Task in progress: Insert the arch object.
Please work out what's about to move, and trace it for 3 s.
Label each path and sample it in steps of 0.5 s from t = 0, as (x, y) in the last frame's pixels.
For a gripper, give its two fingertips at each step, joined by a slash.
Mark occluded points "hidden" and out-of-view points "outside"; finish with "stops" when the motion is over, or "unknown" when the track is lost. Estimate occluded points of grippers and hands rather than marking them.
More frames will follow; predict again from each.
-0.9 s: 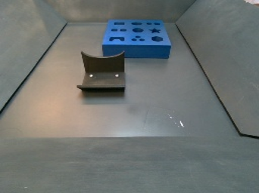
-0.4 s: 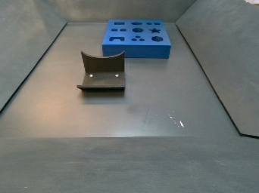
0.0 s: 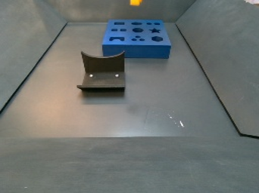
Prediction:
orange arch peg: (136, 0) (128, 1) (128, 5) (127, 8) (126, 13) (122, 19) (116, 23)
robot gripper: outside outside (129, 2)/(127, 0) (128, 4)/(127, 2) (126, 9)/(126, 6) (121, 15)/(122, 12) (116, 19)/(116, 16)

